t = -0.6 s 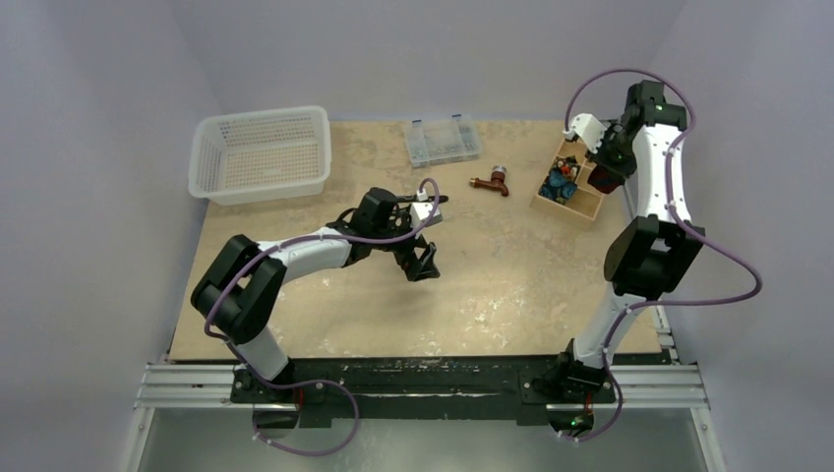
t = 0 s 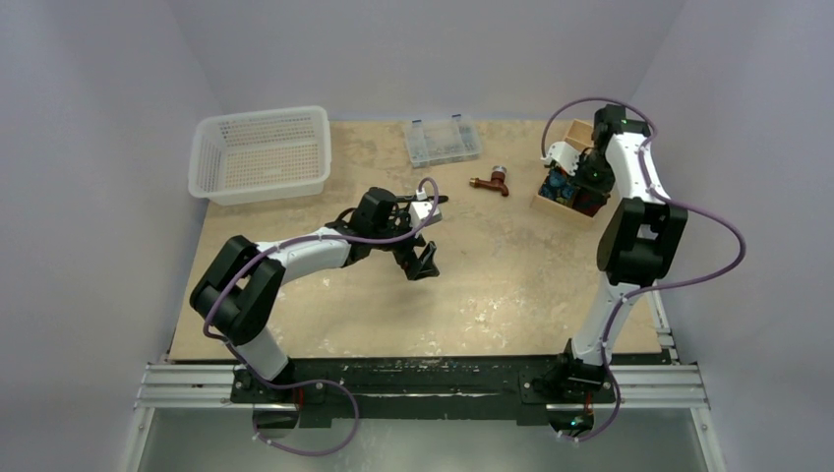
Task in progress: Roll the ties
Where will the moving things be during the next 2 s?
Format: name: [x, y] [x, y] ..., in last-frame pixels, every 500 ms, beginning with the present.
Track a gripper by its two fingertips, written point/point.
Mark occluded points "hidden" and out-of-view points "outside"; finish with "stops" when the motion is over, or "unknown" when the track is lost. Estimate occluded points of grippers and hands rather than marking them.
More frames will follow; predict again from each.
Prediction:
robot's left gripper: [425, 247]/[438, 273] [419, 246]/[433, 271] [410, 243]/[426, 268] [373, 180]/[399, 199] [278, 186]/[315, 192]
robot's right gripper: [596, 197]/[596, 197] [587, 204]/[587, 203] [582, 212]/[591, 189] [588, 171]/[618, 143] [548, 208]/[580, 197]

